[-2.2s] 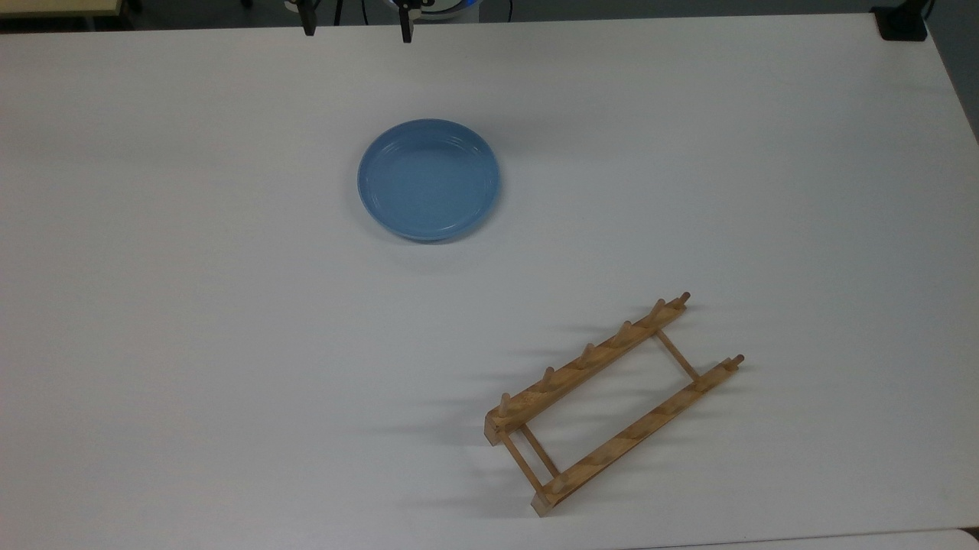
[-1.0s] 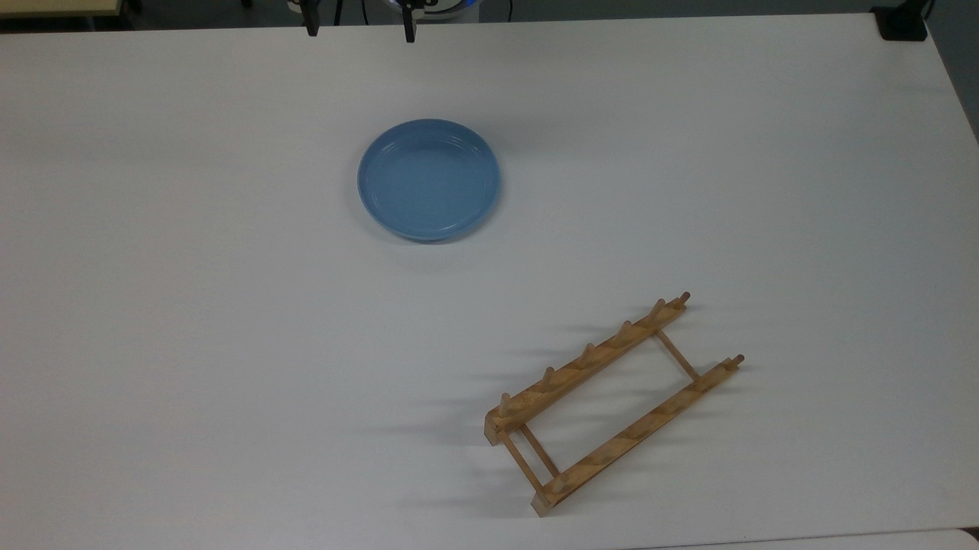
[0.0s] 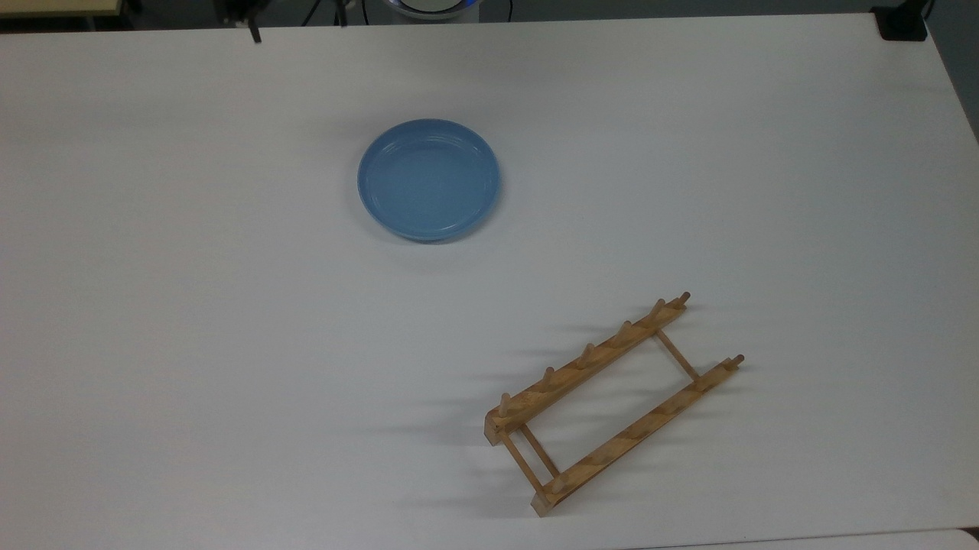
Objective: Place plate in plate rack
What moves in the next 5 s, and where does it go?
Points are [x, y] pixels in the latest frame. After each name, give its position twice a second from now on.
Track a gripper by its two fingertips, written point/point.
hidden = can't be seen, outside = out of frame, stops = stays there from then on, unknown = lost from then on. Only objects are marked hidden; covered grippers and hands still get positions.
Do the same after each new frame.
blue plate: [428, 180] [428, 180] [428, 180] [428, 180] [428, 184] [425, 193] [422, 195] [434, 197] [513, 228] [625, 266] [690, 300]
gripper: [264, 37]/[341, 24] [273, 136]/[341, 124] [296, 162]/[354, 153] [327, 185]/[374, 183] [350, 190]/[368, 190] [358, 193]/[362, 193] [340, 193]/[344, 193] [327, 168]/[332, 168] [417, 174]/[422, 175] [528, 196]/[533, 199] [601, 229]/[606, 232]

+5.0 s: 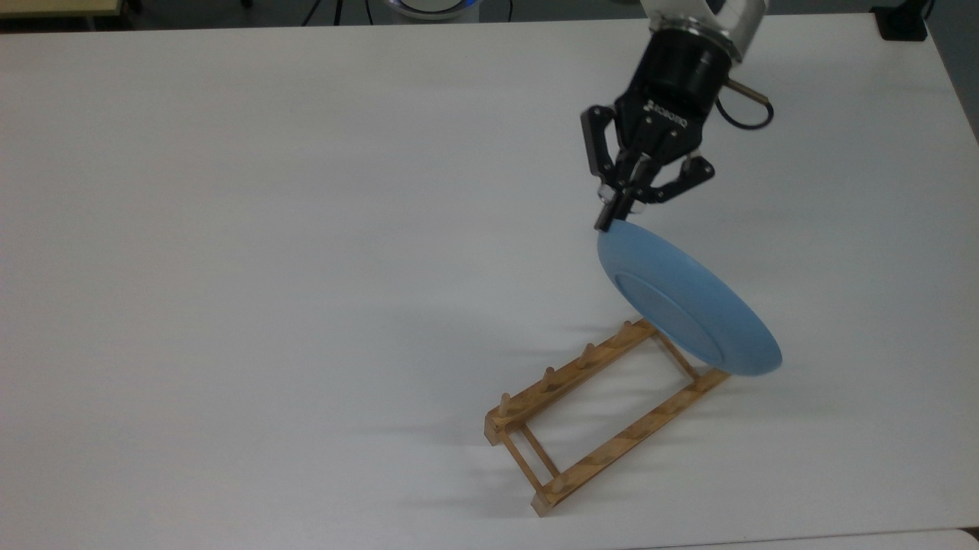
blue plate: [688, 298] [707, 320] [702, 328] [693, 335] [685, 341] [676, 347] [673, 344] [682, 350] [689, 372] [694, 385] [684, 390]
wooden plate rack: [606, 403] [606, 403] [606, 403] [611, 411] [615, 426] [615, 437] [610, 443] stops
gripper: [597, 225]/[602, 228] [628, 256]/[633, 258] [625, 265]/[629, 267] [613, 275]/[617, 277] [610, 288]/[614, 290] [602, 283]/[606, 285] [597, 271]/[601, 274] [607, 274]/[611, 277] [618, 300]/[622, 303] [621, 316]/[632, 323] [594, 289]/[661, 333]

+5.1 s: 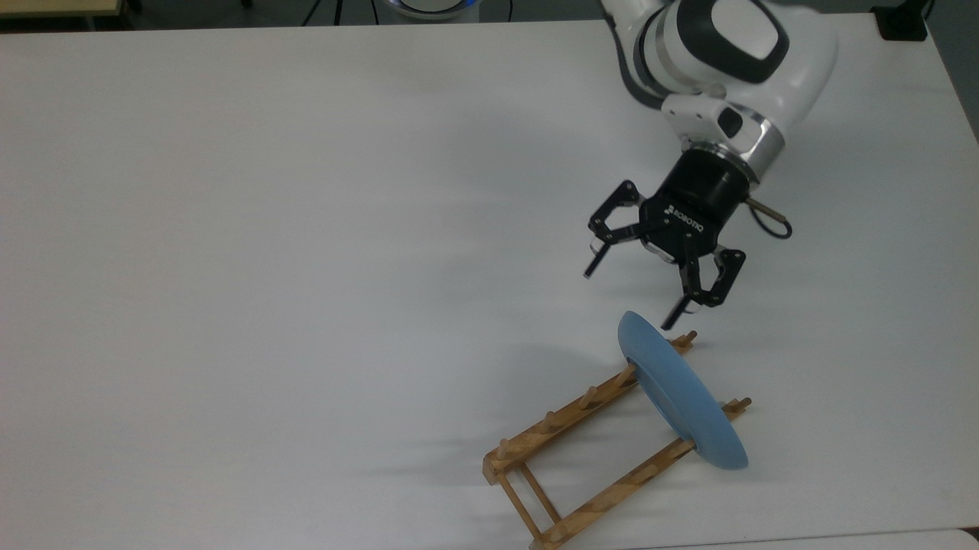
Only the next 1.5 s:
gripper: [589, 279]/[662, 328] [565, 148]/[642, 197] outside/[563, 40] outside

